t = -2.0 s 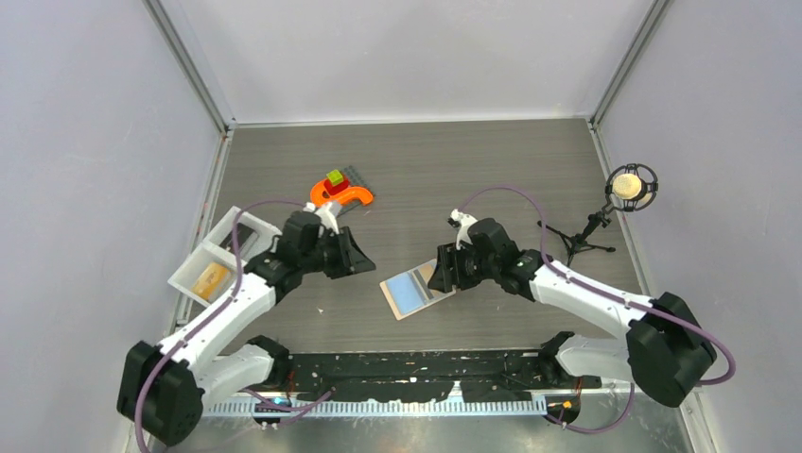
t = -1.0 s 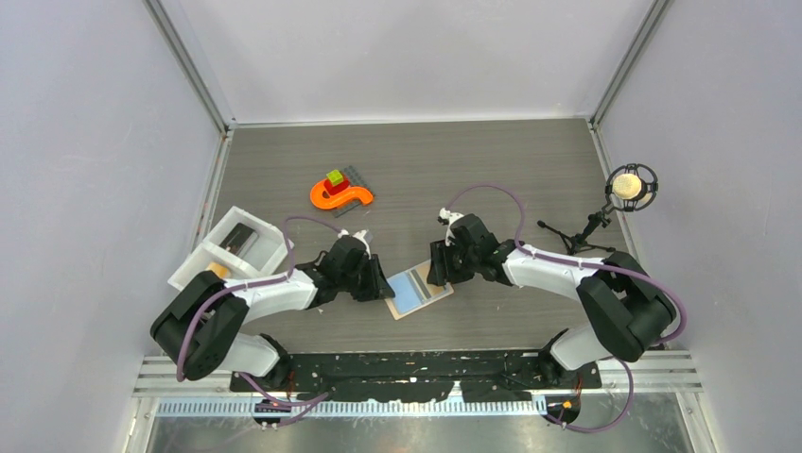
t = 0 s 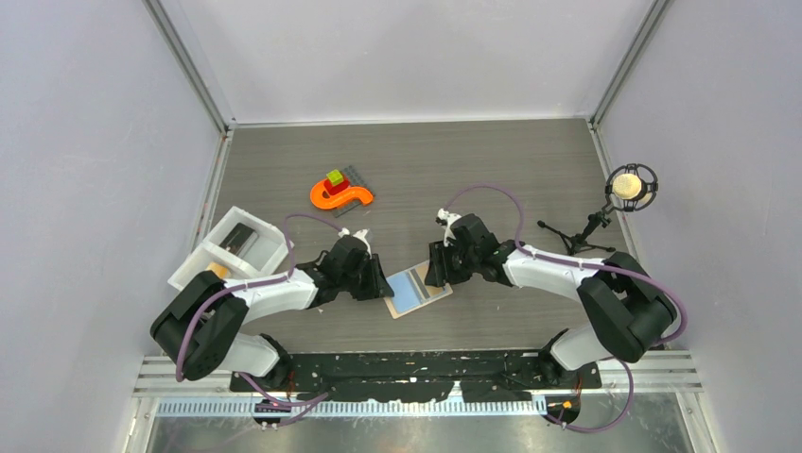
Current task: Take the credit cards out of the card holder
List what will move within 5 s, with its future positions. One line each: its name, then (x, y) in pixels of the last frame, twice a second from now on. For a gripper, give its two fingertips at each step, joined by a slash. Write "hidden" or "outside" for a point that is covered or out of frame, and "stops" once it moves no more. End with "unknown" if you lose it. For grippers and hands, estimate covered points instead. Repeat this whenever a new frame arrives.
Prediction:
gold credit card: (430, 280) (430, 280) (430, 280) (428, 280) (420, 282) (406, 291) stops
robot's right gripper: (426, 282)/(439, 279) (426, 283)/(438, 280) (428, 283)/(440, 280) (423, 286)/(434, 283) (415, 282)/(426, 279) (401, 294)/(411, 290) (408, 287)/(415, 285) (411, 287)/(415, 287) stops

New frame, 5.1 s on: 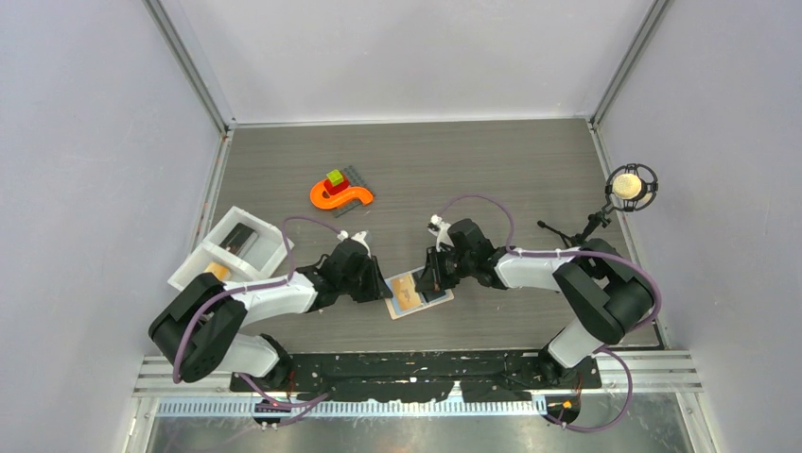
gold credit card: (407, 293) (407, 293) (407, 293) (415, 286) (423, 280) (428, 276) (423, 284) (419, 292) (415, 291) (384, 263) (284, 234)
robot's left gripper: (388, 293)/(391, 293) (388, 293)/(391, 293) (388, 294)/(391, 293) (389, 293)/(393, 293) (390, 293)/(394, 292) (398, 269)/(410, 270) (403, 268)/(412, 272) (407, 273)/(412, 276) (410, 276)/(410, 276) (378, 246)/(378, 246) (254, 219)/(255, 218)
robot's right gripper: (417, 289)/(417, 289) (416, 289)/(420, 289) (413, 291)/(417, 290) (419, 285)/(420, 284) (431, 277)/(432, 277) (437, 273)/(438, 272) (428, 284)/(428, 284) (426, 289)/(426, 288) (426, 288)/(429, 283) (426, 283)/(438, 265) (425, 286)/(436, 271)

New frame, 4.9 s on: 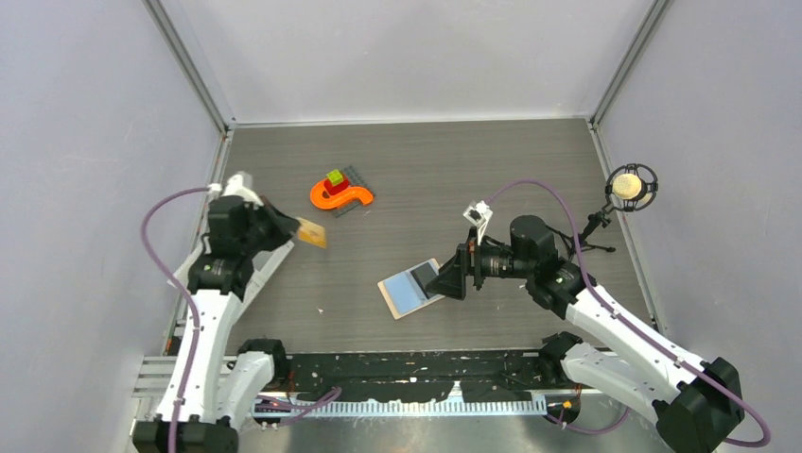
gold credit card: (311, 233) (220, 238) (212, 272) (212, 275) stops
robot's left gripper: (297, 222)/(298, 222) (208, 229)/(208, 229) (179, 261)/(179, 261) (184, 260)/(185, 259) (189, 263)/(189, 262) (190, 266)/(190, 265) (188, 270)/(189, 265) (191, 259)/(194, 250) (281, 229)/(287, 224) (349, 271)/(355, 269) (386, 277)/(392, 275)

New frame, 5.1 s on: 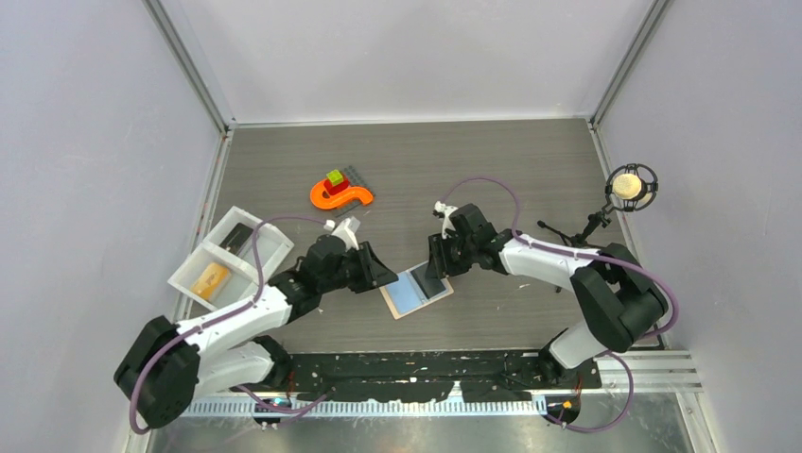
robot's left gripper: (391, 278)/(397, 276) (398, 282)/(404, 281) (401, 286)/(408, 284) (403, 287)/(409, 285) (405, 289)/(411, 288) (409, 289)/(414, 287) (409, 289)/(412, 288) (410, 289)/(413, 288) (410, 289)/(411, 289) (409, 287)/(410, 287) (398, 285)/(398, 285)
robot's right gripper: (427, 275)/(439, 272) (431, 275)/(438, 273) (431, 286)/(437, 285) stops

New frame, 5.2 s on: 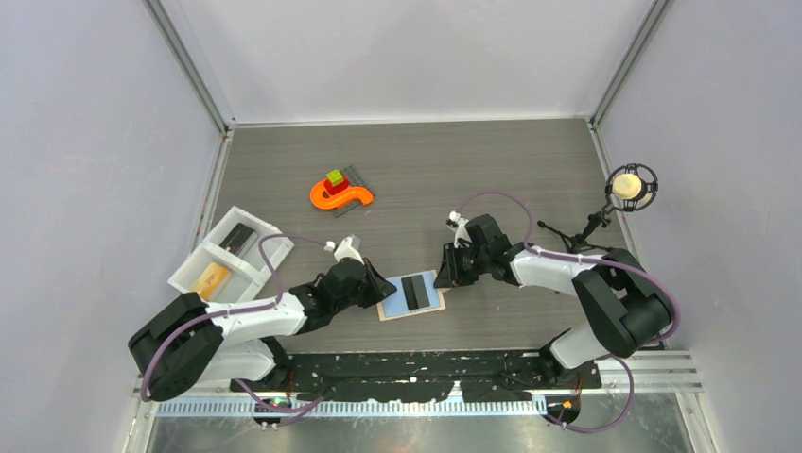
black credit card: (416, 292) (416, 292) (416, 292) (416, 292) (416, 292) (412, 291) (394, 285) (389, 273) stops
robot's left gripper: (394, 287)/(395, 286) (398, 291)/(405, 288) (400, 290)/(408, 288) (403, 290)/(411, 287) (408, 289)/(413, 286) (406, 287)/(406, 287) (388, 281)/(388, 281) (381, 271)/(382, 271) (383, 275)/(383, 274) (386, 276)/(386, 275) (373, 279)/(381, 264)
robot's right gripper: (435, 285)/(439, 284) (432, 283)/(436, 283) (422, 286)/(427, 286) (420, 285)/(425, 285) (419, 285)/(424, 285) (419, 285)/(424, 285) (425, 272)/(432, 269) (411, 292)/(417, 274) (404, 293)/(410, 272) (402, 294)/(404, 278) (400, 276)/(400, 275)

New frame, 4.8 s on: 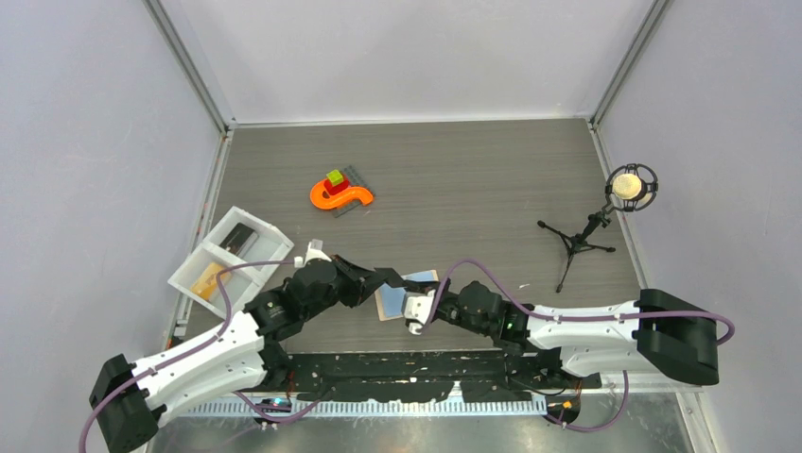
black credit card: (390, 278) (391, 271) (397, 261) (400, 255) (393, 256) (375, 242) (297, 219) (238, 231) stops
robot's left gripper: (385, 277)/(386, 275) (359, 275)/(373, 264) (357, 273)/(374, 273) (377, 269)/(389, 270) (386, 264)/(387, 264) (373, 255)/(373, 255) (301, 222)/(301, 222) (237, 230)/(238, 229) (232, 236)/(232, 235) stops
robot's right gripper: (404, 282)/(404, 281) (405, 276)/(405, 275) (416, 268)/(416, 267) (413, 261)/(413, 260) (412, 265)/(412, 265) (413, 266)/(418, 256) (420, 264)/(431, 251) (424, 266)/(438, 255) (426, 269)/(440, 255) stops

